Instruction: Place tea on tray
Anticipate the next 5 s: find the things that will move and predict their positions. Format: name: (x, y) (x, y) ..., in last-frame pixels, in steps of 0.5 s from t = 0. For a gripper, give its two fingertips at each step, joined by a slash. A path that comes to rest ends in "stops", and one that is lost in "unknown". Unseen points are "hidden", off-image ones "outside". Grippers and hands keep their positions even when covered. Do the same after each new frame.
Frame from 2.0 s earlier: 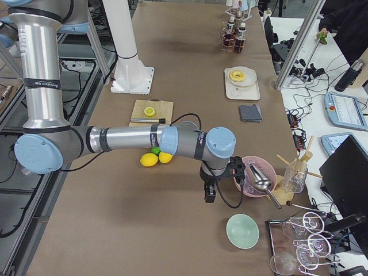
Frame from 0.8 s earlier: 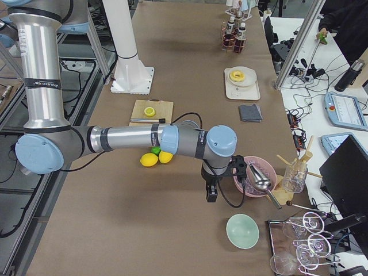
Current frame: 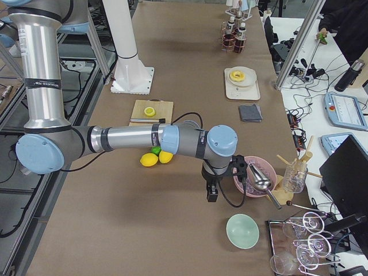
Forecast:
robot's left gripper: outside outside outside outside outside outside outside outside/(216, 1) outside/(222, 5) (226, 3)/(225, 10) (230, 10)/(229, 17)

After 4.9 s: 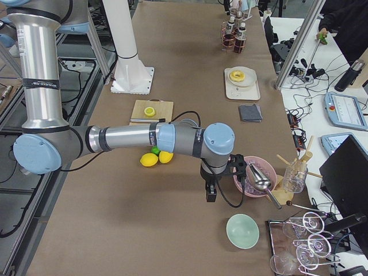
bottle of dark tea with white cap: (229, 31) (229, 31) (229, 31) (229, 31) (229, 31) (230, 27) (230, 20) (222, 21) (214, 21) (208, 28) (204, 43)
robot's left gripper: (229, 9)/(229, 16) (231, 15)/(231, 21) (231, 16)/(231, 22) (233, 18)/(233, 23) (234, 20)/(234, 22) (235, 16)/(235, 18) (236, 5)/(236, 7) outside outside (206, 20)/(206, 22) (199, 38)/(200, 41)

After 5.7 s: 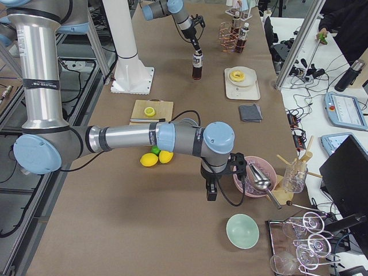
robot's left gripper: (200, 52)/(201, 55) (201, 56)/(202, 58) (200, 53)/(202, 60) (202, 46)/(203, 54) (212, 38)/(210, 46) (217, 29)/(215, 37) (216, 8)/(214, 17) outside/(213, 2) stops
robot's right gripper: (208, 174)/(210, 196) (209, 174)/(210, 196) (209, 174)/(210, 196) (210, 174)/(211, 196) (213, 171)/(215, 193) (221, 154)/(222, 175) (220, 120)/(222, 138) (216, 82)/(216, 97) (207, 66)/(207, 77) (201, 55)/(201, 64) (201, 51)/(200, 61)

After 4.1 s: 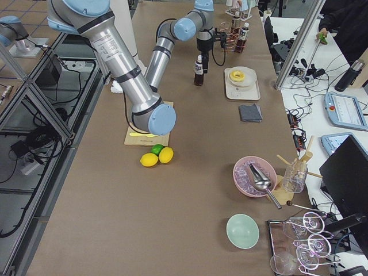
bottle of dark tea with white cap: (199, 71) (199, 71) (199, 71) (199, 71) (199, 71) (199, 71) (203, 70) (208, 68) (216, 68) (233, 73) (241, 77)
robot's right gripper: (204, 61)/(205, 71) (201, 54)/(201, 64) (201, 50)/(201, 60) (204, 52)/(204, 61) (203, 54)/(203, 62) (201, 55)/(201, 63) (201, 58)/(201, 62) (204, 56)/(204, 59) (217, 53)/(217, 57) (238, 58)/(238, 61) (249, 63)/(249, 67)

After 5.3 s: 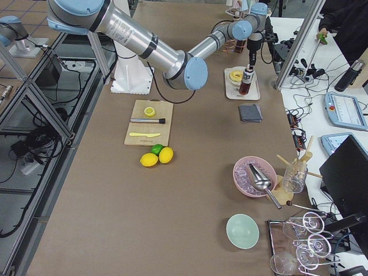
robot's left gripper: outside/(215, 0) outside/(215, 0) outside/(216, 0) outside/(216, 1) outside/(216, 0) outside/(215, 1) outside/(213, 1) outside/(213, 1) outside/(212, 1) outside outside
robot's right gripper: (251, 66)/(251, 69) (250, 68)/(250, 71) (249, 68)/(250, 72) (249, 59)/(250, 68) (240, 44)/(240, 53) (222, 58)/(222, 67) (216, 94)/(220, 102) (218, 135)/(224, 149) (205, 162)/(208, 181) (197, 174)/(198, 194) (195, 178)/(195, 199)

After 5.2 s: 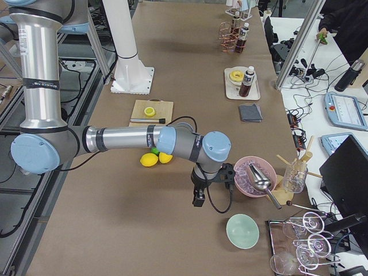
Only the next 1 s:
robot's right gripper: (195, 181)/(195, 203) (202, 183)/(202, 204) (203, 186)/(203, 207)

